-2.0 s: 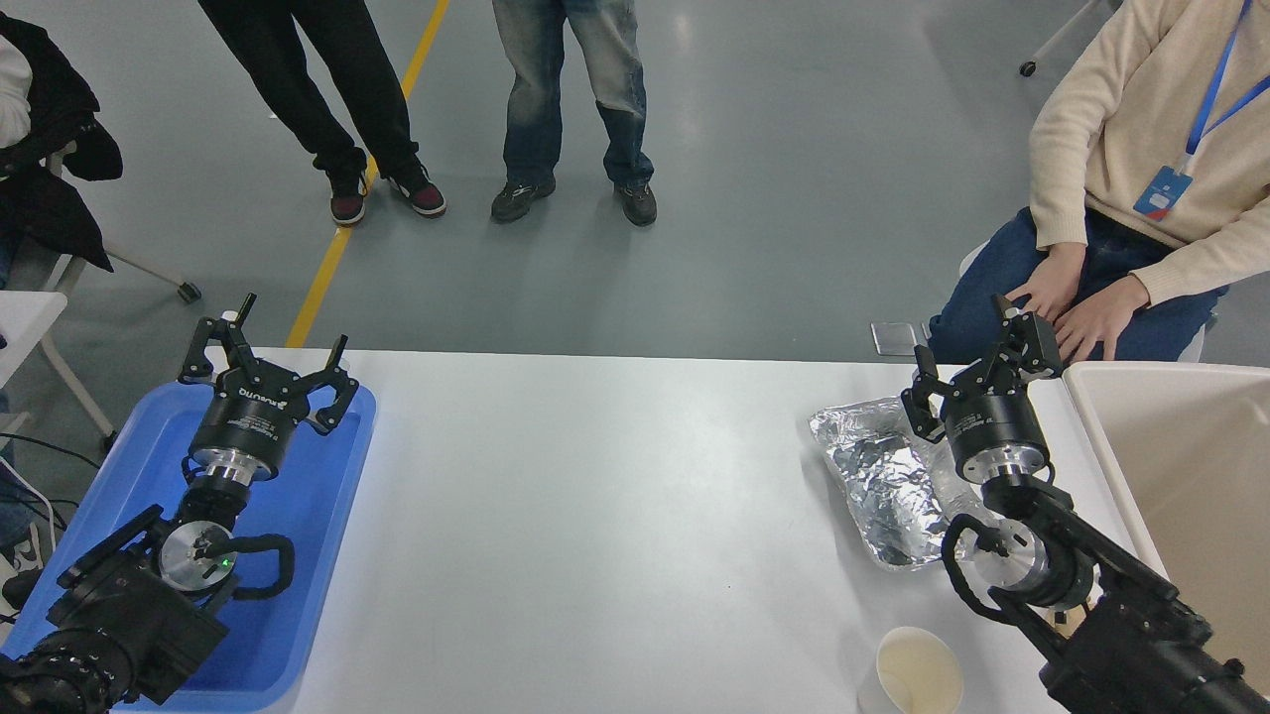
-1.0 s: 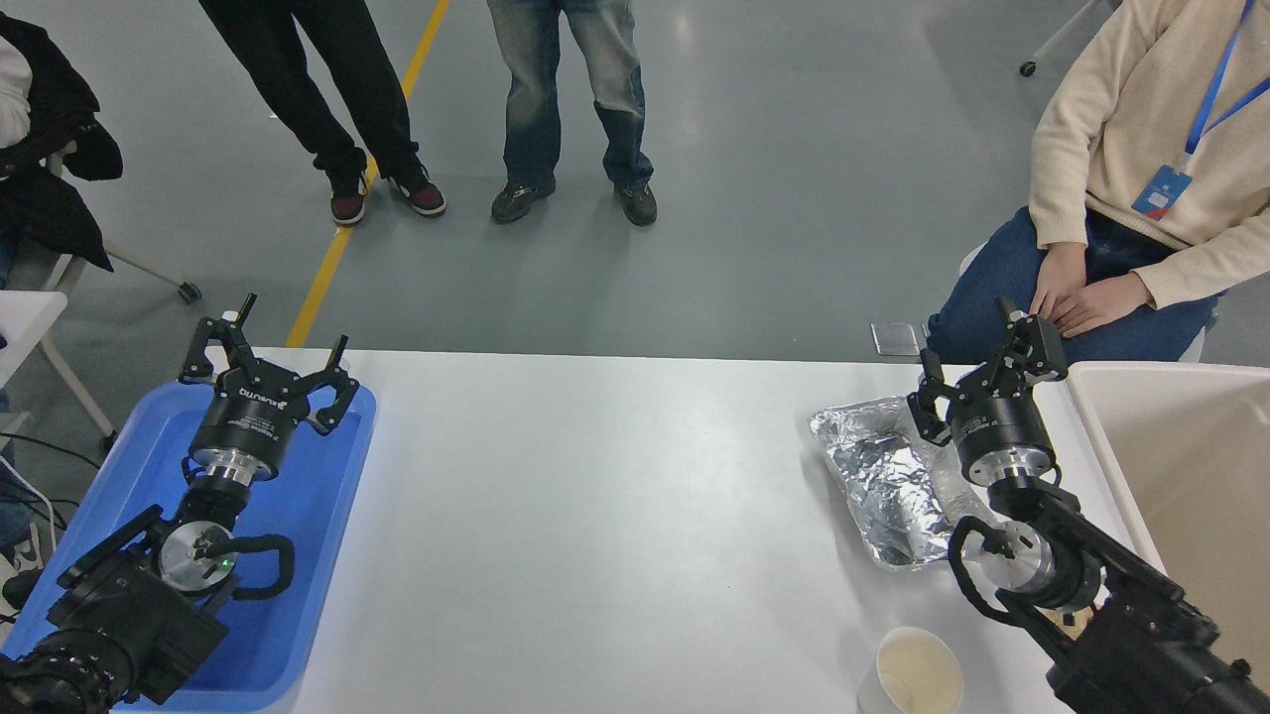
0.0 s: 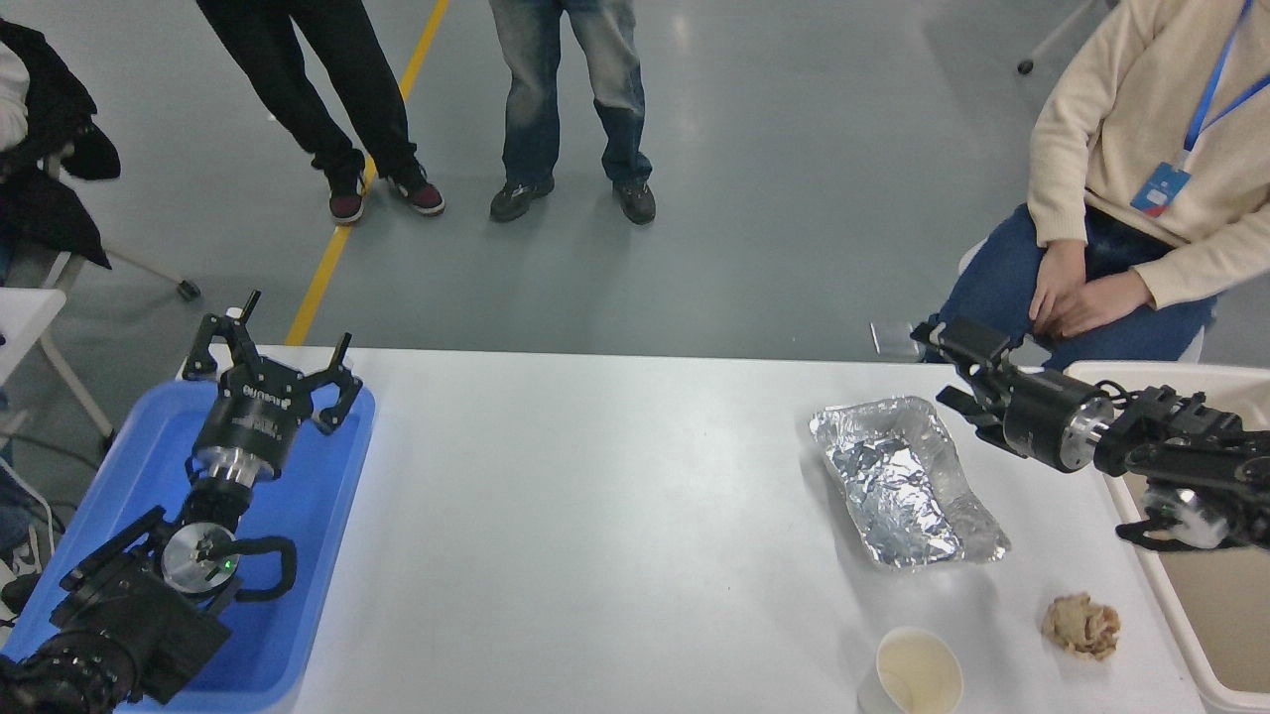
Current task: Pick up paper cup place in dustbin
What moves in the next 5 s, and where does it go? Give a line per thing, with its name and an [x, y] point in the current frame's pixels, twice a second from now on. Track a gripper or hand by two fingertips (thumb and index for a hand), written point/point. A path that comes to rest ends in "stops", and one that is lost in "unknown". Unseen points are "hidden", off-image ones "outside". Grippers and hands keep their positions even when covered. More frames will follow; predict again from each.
left hand: [1032, 311]/[1040, 331] [1032, 315]/[1040, 333] [1032, 314]/[1040, 332] [1032, 312]/[1040, 330] [1032, 313]/[1040, 331] [1032, 313]/[1040, 331] [1032, 314]/[1040, 332] [1032, 315]/[1040, 333] [1032, 315]/[1040, 333] [1043, 300]/[1049, 316] [1210, 4]/[1254, 22]
robot's right gripper: [920, 329]/[936, 387] [920, 443]/[989, 469] [989, 488]/[1083, 481] [1035, 388]/[1150, 378] [1070, 372]/[1195, 360] [1025, 428]/[1139, 419] [979, 564]/[1081, 564] [973, 681]/[1072, 689] [941, 659]/[1029, 668] [926, 670]/[994, 677] [955, 697]/[955, 697]

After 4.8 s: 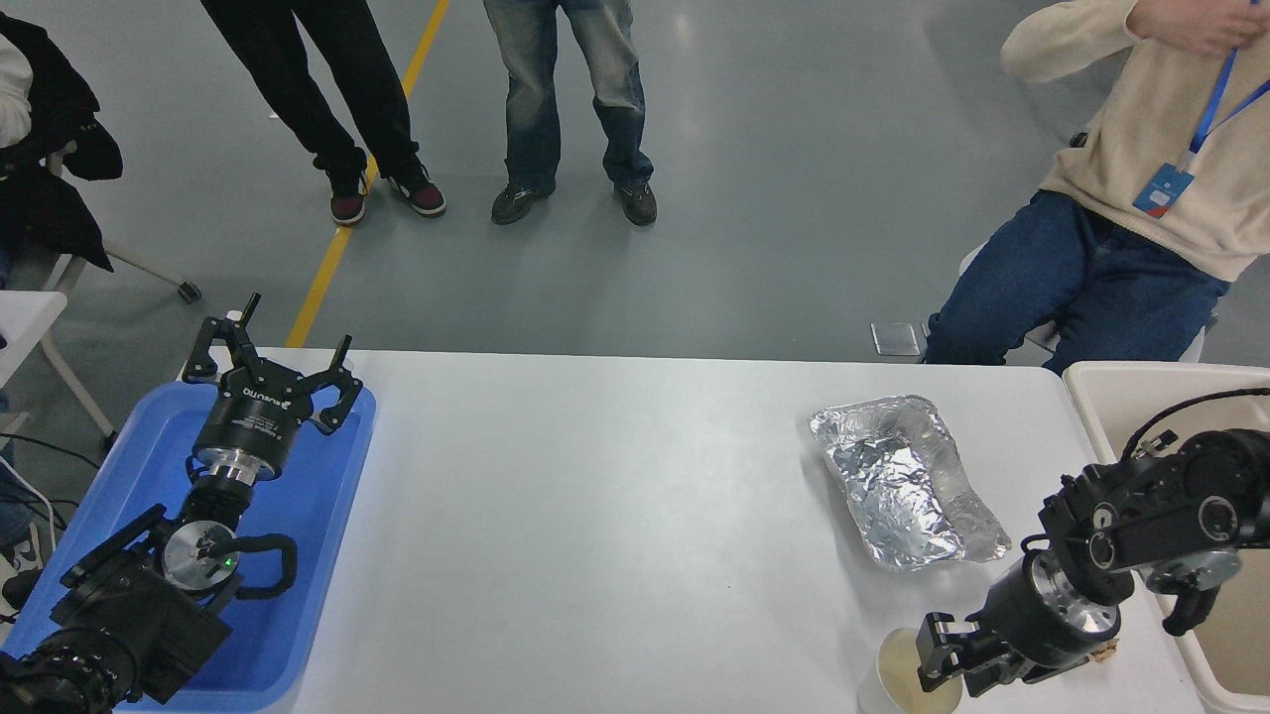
white paper cup: [913, 674] [917, 657] [946, 580] [978, 408] [1034, 295] [1143, 302] [1266, 371] hidden hidden [1256, 459] [1250, 490]
left hand: [1210, 4]/[1254, 22] outside outside outside outside outside outside outside [1079, 257]/[1075, 283] [1072, 272]/[1042, 300] [1073, 285]/[1040, 308]
right hand: outside outside outside outside outside outside outside outside [1118, 236]/[1100, 251] [1052, 282]/[1028, 298] [1052, 292]/[1031, 311]
robot's right gripper: [953, 691]/[953, 691] [950, 694]/[950, 694] [991, 624]/[991, 624] [1034, 409]/[1034, 409] [1068, 273]/[1068, 273] [1217, 303]/[1217, 303] outside outside outside outside outside

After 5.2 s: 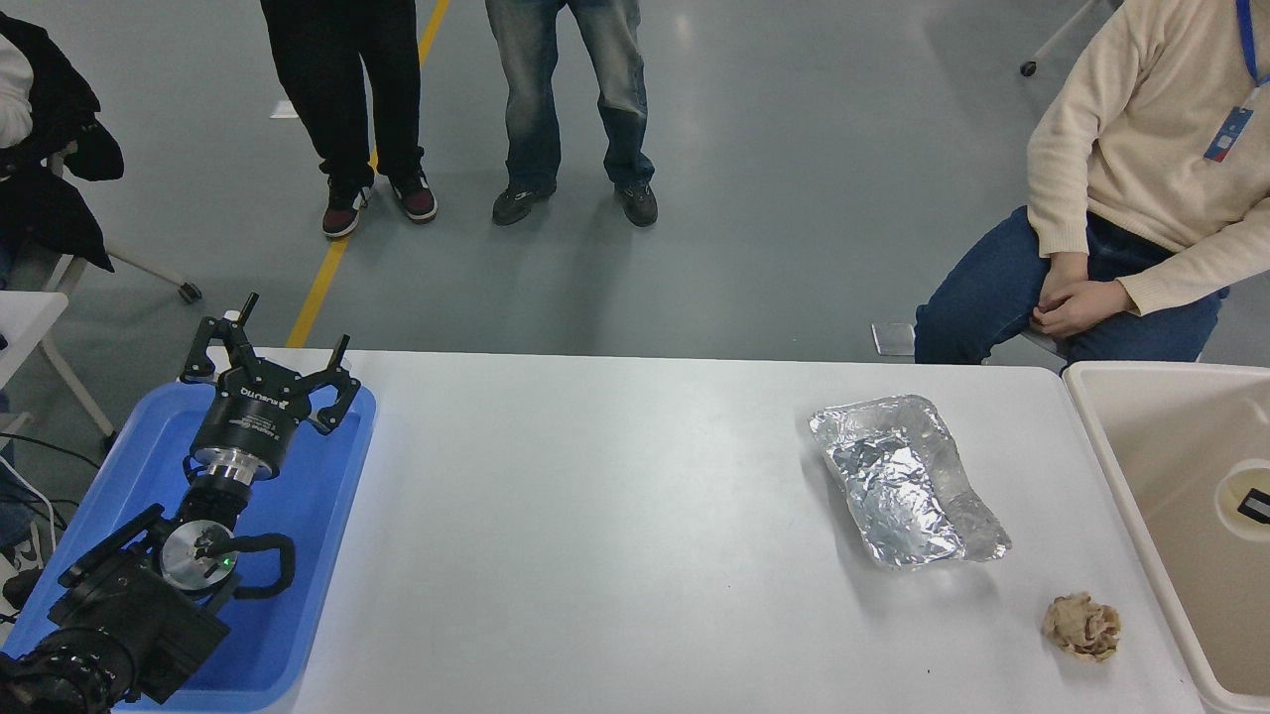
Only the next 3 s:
white paper cup: [1248, 502] [1199, 567] hidden hidden hidden hidden hidden
robot's right gripper: outside outside outside [1254, 491]/outside [1192, 467]/outside [1088, 400]/[1189, 436] [984, 283]/[1090, 290]

